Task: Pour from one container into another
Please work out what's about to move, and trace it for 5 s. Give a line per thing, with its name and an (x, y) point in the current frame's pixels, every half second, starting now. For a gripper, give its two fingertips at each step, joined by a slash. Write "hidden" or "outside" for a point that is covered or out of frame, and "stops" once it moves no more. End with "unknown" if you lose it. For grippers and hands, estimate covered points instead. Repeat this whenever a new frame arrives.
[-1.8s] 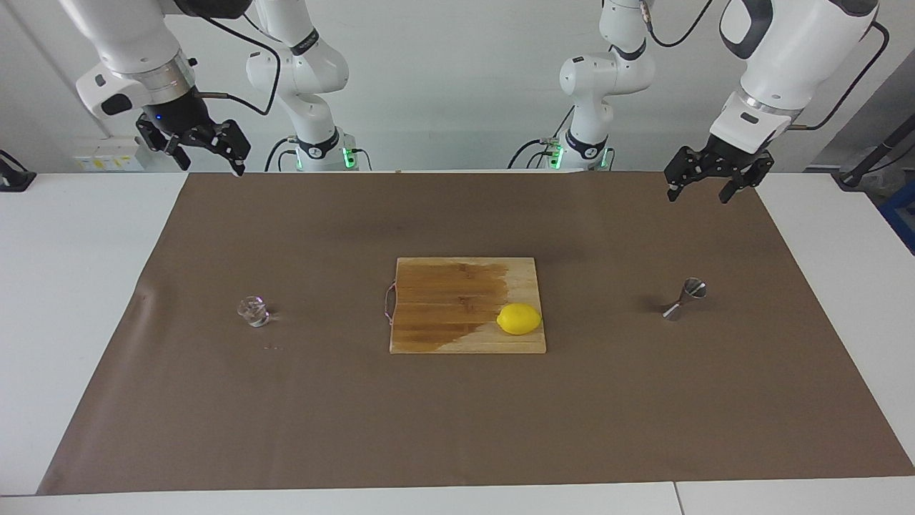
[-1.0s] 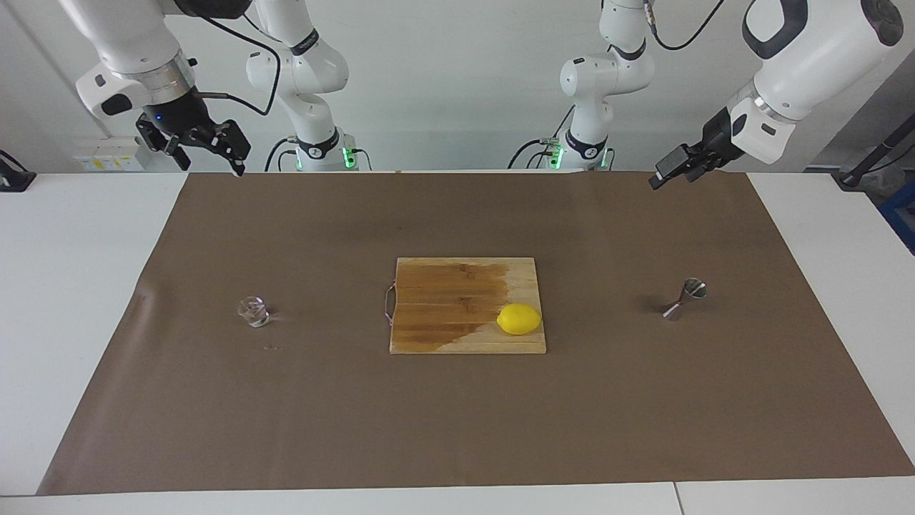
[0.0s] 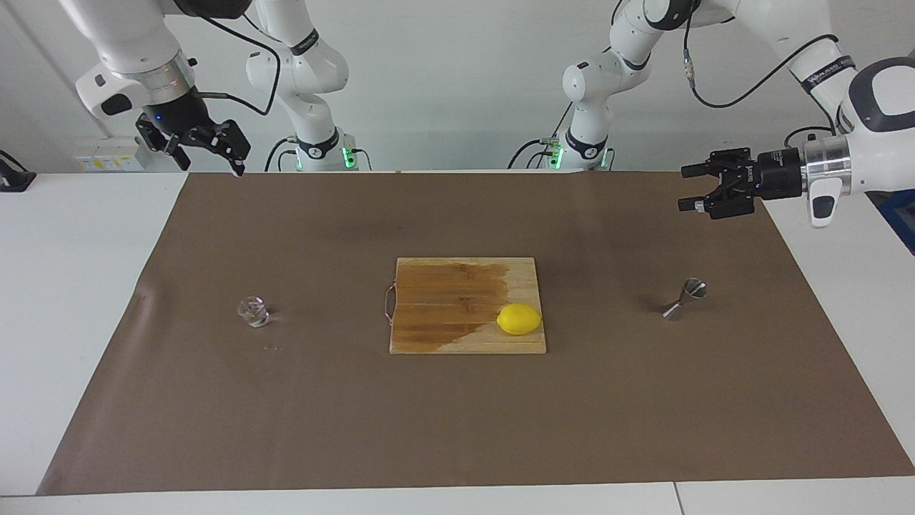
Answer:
robot's left gripper: (681, 203)/(684, 173) (706, 220)/(700, 188) (719, 250)/(709, 214) (720, 267)/(708, 229) (717, 281)/(706, 243) (715, 295)/(704, 257) (719, 306)/(707, 267) (715, 314)/(703, 275) (712, 315)/(701, 277) (706, 314)/(697, 276) (702, 310)/(694, 272)
robot's right gripper: (188, 166)/(239, 171) (188, 176)/(239, 179) (186, 176)/(236, 180) (182, 179)/(234, 184) stops

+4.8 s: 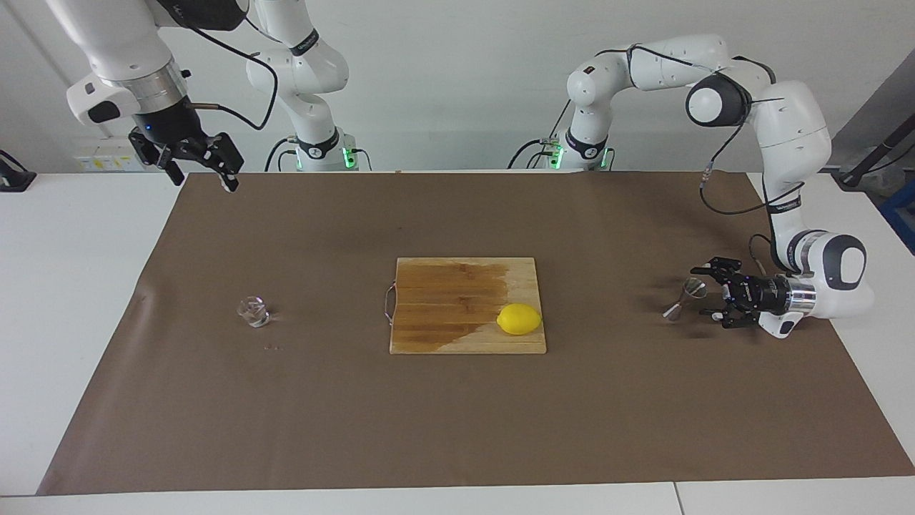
metal jigger: (685, 299) (685, 299) (685, 299) (685, 299) (685, 299) (685, 299) (685, 299) (685, 299) (684, 299) (674, 297) (646, 289)
robot's left gripper: (703, 311)/(695, 273) (702, 310)/(693, 272) (699, 310)/(691, 272) (697, 308)/(689, 273) (697, 305)/(690, 275) (697, 305)/(689, 275) (698, 307)/(690, 277) (695, 305)/(689, 280) (696, 301)/(691, 282) (686, 301)/(681, 282) (655, 289)/(653, 270)

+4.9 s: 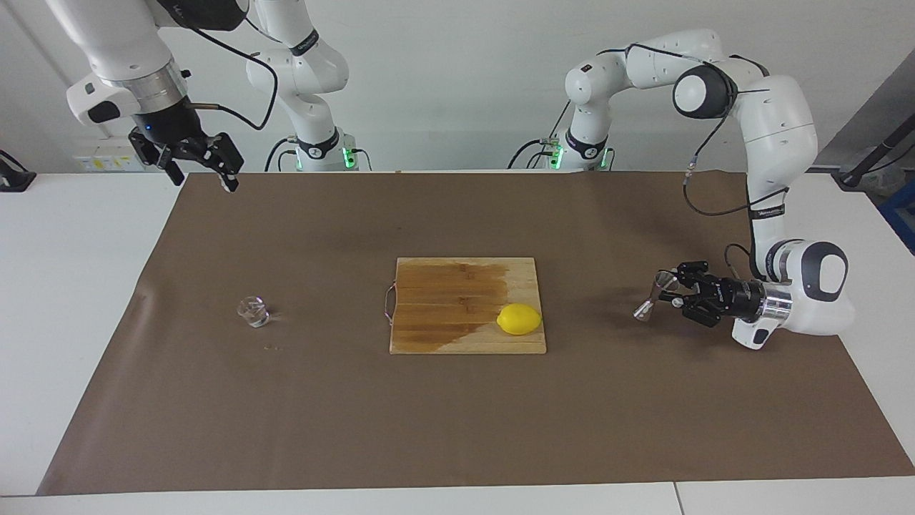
metal jigger: (655, 293) (608, 278) (549, 272) (498, 271) (482, 277) (473, 286) (469, 289) (467, 291) (470, 292) (464, 285) (446, 280)
robot's left gripper: (663, 295)/(660, 276) (618, 276)/(617, 257) (548, 269)/(550, 250) (494, 269)/(497, 249) (481, 275)/(484, 256) (469, 284)/(472, 266) (468, 289)/(470, 272) (463, 289)/(466, 273) (468, 292)/(471, 275) (458, 283)/(462, 266) (440, 277)/(444, 261)
robot's right gripper: (181, 181)/(232, 187) (181, 181)/(232, 187) (181, 181)/(232, 187) (181, 181)/(232, 187) (181, 181)/(232, 187) (181, 181)/(232, 187) (181, 181)/(232, 187) (181, 181)/(231, 186) (179, 179)/(230, 184) (174, 184)/(229, 181) (163, 185)/(217, 176)

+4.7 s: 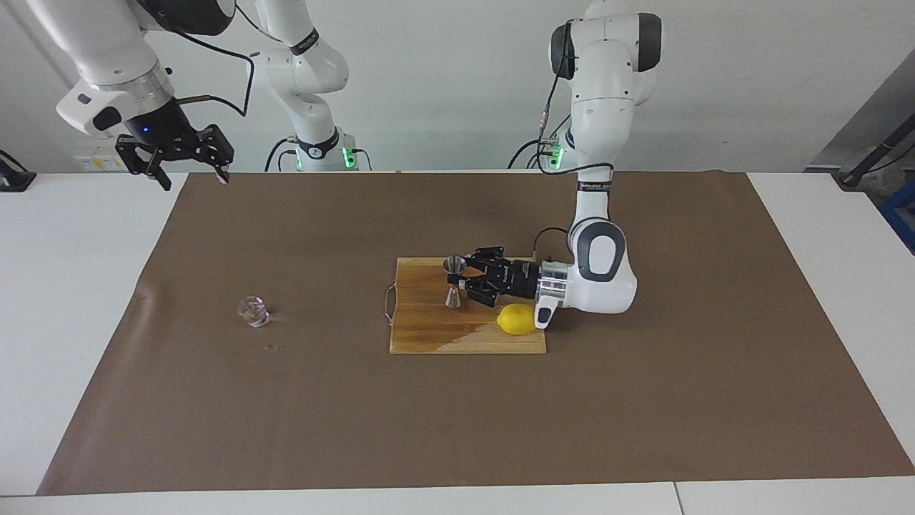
metal jigger: (453, 280) (439, 279) (435, 279) (427, 279) (421, 282) (419, 284) stops
robot's left gripper: (448, 278)/(452, 261) (434, 277)/(438, 261) (429, 276)/(433, 259) (419, 277)/(423, 260) (412, 279)/(416, 262) (411, 282)/(414, 266) (411, 286)/(414, 269) (413, 291)/(417, 268) (422, 300)/(426, 267) (472, 308)/(477, 274) (556, 293)/(572, 272)
robot's right gripper: (170, 186)/(224, 179) (164, 185)/(217, 176) (164, 185)/(217, 175) (164, 185)/(217, 175) (165, 185)/(218, 172) (165, 185)/(218, 172) (165, 185)/(218, 172) (165, 185)/(218, 172) (170, 187)/(223, 173) (171, 224)/(217, 196) (190, 278)/(221, 240)

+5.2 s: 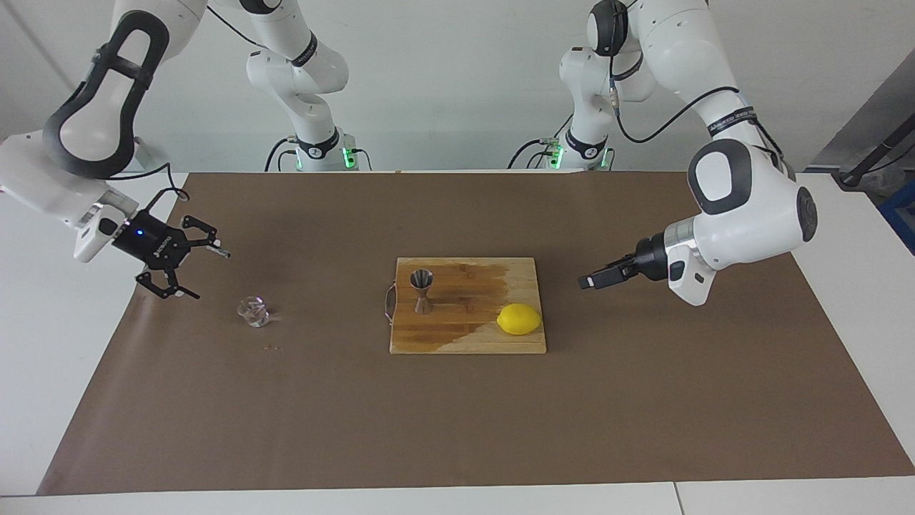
robot's left gripper: (583, 283)/(607, 271) (628, 265)/(667, 264) (646, 268)/(693, 273) (649, 261)/(698, 268) (652, 252)/(700, 261) (661, 235)/(708, 244) (671, 220)/(717, 227) (666, 203)/(716, 209) (666, 213)/(719, 219) (664, 215)/(716, 220) (662, 217)/(712, 220)
robot's right gripper: (199, 295)/(227, 257) (222, 320)/(241, 283) (228, 329)/(248, 291) (234, 330)/(252, 293) (241, 334)/(260, 297) (248, 335)/(266, 298) (248, 335)/(266, 298) (254, 330)/(269, 292) (255, 327)/(268, 294) (256, 324)/(266, 298) (256, 322)/(264, 303)

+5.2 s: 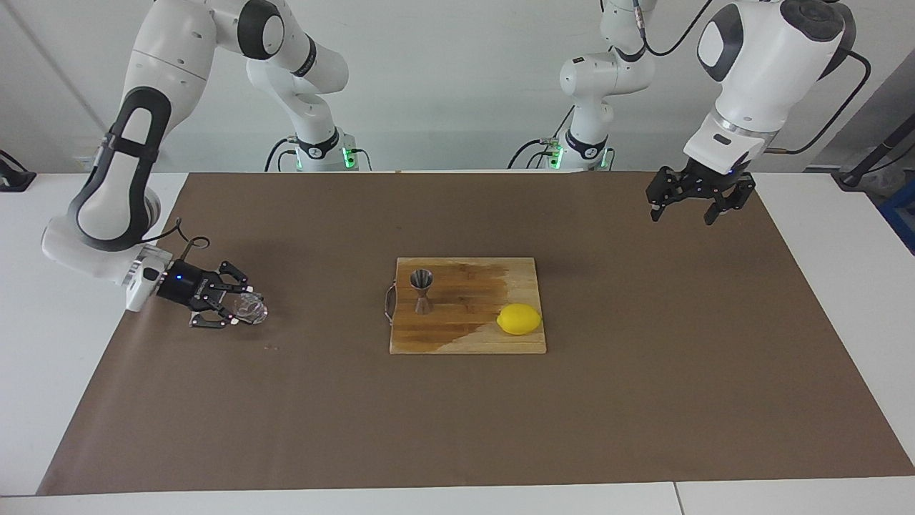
small clear glass: (250, 308) (279, 288) (329, 280) (364, 271) (379, 266) (390, 260) (396, 260) (399, 260) stops
robot's left gripper: (658, 217)/(708, 220) (657, 217)/(706, 220) (668, 217)/(717, 220) (699, 216)/(749, 218) (698, 216)/(746, 217) (688, 210)/(736, 212) (677, 196)/(723, 198) stops
robot's right gripper: (253, 322)/(262, 303) (279, 305)/(290, 283) (332, 297)/(341, 275) (363, 290)/(372, 269) (376, 284)/(384, 263) (387, 279)/(395, 260) (393, 280)/(402, 261) (394, 279)/(403, 261) (397, 277)/(406, 260) stops

